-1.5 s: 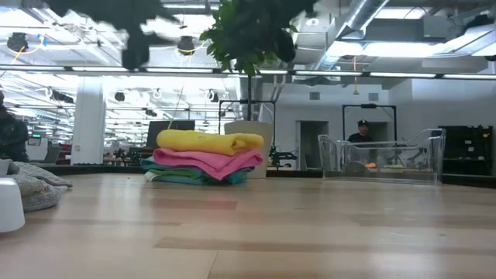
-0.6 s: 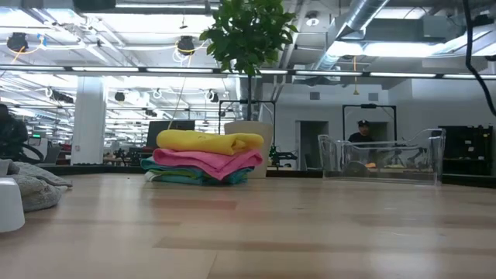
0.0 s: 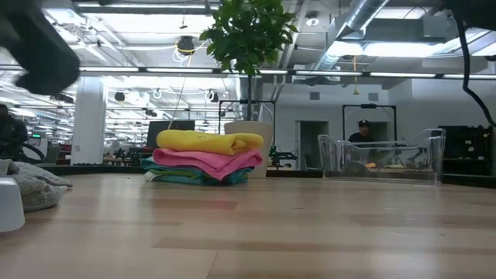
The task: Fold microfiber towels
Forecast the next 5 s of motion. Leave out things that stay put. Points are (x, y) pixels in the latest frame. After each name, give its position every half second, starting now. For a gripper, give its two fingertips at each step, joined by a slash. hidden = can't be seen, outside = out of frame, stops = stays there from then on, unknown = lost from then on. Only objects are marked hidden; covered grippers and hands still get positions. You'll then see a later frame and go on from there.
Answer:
light green microfiber towel: hidden hidden hidden hidden hidden (159, 81) (207, 91) (222, 98) (229, 105) (201, 85) (201, 64)
gray waffle-textured towel: (15, 187) (15, 187) (15, 187) (19, 186) (39, 180) (52, 179) (55, 183) (57, 187) (58, 190) (63, 185) (72, 177)
robot's left gripper: outside outside outside outside outside (150, 28)/outside (6, 40)/outside outside outside outside outside

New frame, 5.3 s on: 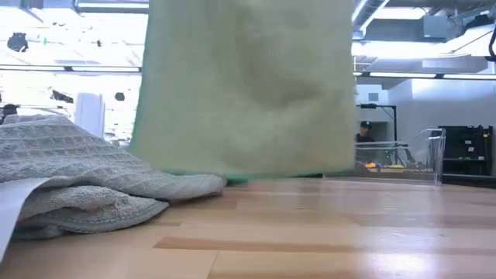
light green microfiber towel: (246, 66) (255, 90) (263, 114) (265, 144) (251, 172) (251, 200) (249, 206) (248, 206) (248, 206) (250, 206) (253, 206)
gray waffle-textured towel: (76, 178) (76, 179) (76, 179) (76, 184) (75, 192) hidden hidden hidden hidden hidden hidden
robot's left gripper: outside outside outside (4, 38)/(4, 38) outside outside outside (56, 86)/(47, 74) (90, 147)/(88, 144) (74, 186)/(74, 185) (73, 186)/(72, 185)
robot's right gripper: outside outside outside outside outside (392, 144)/(407, 145) (381, 177)/(395, 174) (387, 200)/(395, 196) (396, 191)/(401, 189) (448, 168)/(452, 164) (461, 159)/(473, 152)

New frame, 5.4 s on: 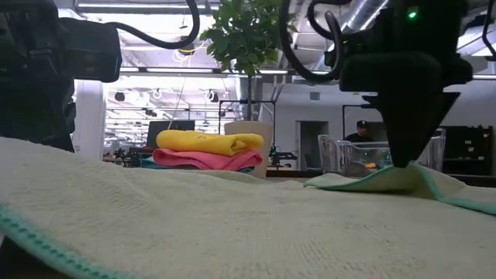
robot's left gripper: (72, 185)/(72, 184) (72, 186)/(72, 184) (71, 186)/(71, 185) (70, 186)/(69, 185) (69, 186)/(69, 185) (71, 186)/(70, 185) (36, 157)/(33, 154) (73, 92)/(73, 89) outside stops
robot's right gripper: (402, 165)/(413, 156) (405, 176)/(411, 167) (431, 164)/(432, 162) outside outside outside outside outside outside outside outside

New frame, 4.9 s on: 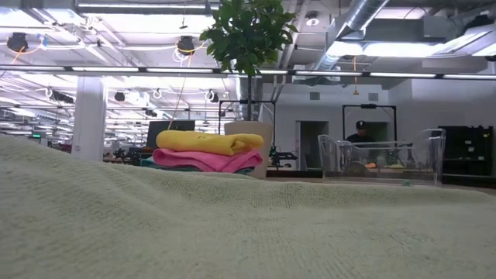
light green microfiber towel: (256, 214) (256, 214) (256, 213) (256, 212) (257, 212) (259, 212) (260, 212) (260, 212) (260, 212) (262, 212) (268, 208)

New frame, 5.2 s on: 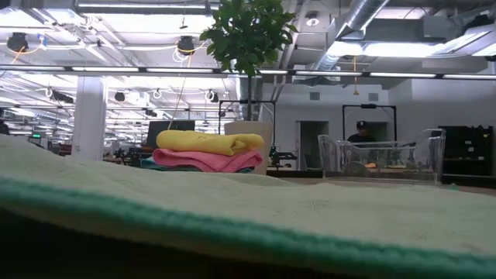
light green microfiber towel: (271, 206) (276, 181) (286, 148) (294, 160) (302, 172) (302, 184) (302, 184) (303, 184) (305, 184) (306, 184) (309, 184)
robot's left gripper: outside outside (122, 65)/(122, 65) (154, 102)/(154, 102) (164, 104)/(164, 104) (166, 108)/(164, 109) (183, 84)/(187, 76) (209, 92)/(218, 69) (209, 96)/(218, 75) stops
robot's right gripper: outside outside outside (485, 122)/(484, 122) (461, 157)/(460, 156) (456, 158)/(456, 153) (483, 111)/outside outside outside outside outside

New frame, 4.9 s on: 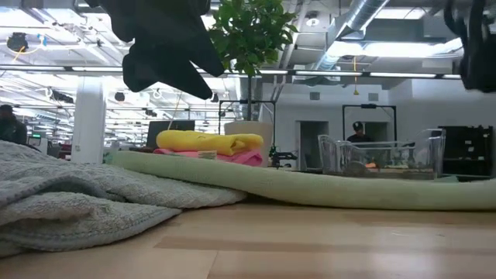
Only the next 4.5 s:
light green microfiber towel: (308, 184) (314, 180) (296, 180) (285, 177) (277, 177) (273, 181) stops
robot's left gripper: (210, 96)/(220, 76) (210, 96)/(220, 75) (210, 96)/(219, 75) (210, 96)/(219, 75) (210, 95)/(219, 75) (202, 94)/(210, 70) (139, 42)/(137, 24) (74, 63)/(64, 39) (59, 64)/(46, 38) (59, 68)/(47, 45)
robot's right gripper: outside (463, 129)/(463, 129) (378, 151)/(379, 152) (328, 137)/(329, 138) (306, 143)/(310, 145) (280, 128)/(302, 139) (242, 57)/(259, 81) (157, 72)/(179, 90) (103, 133)/(133, 133) (113, 157)/(139, 153)

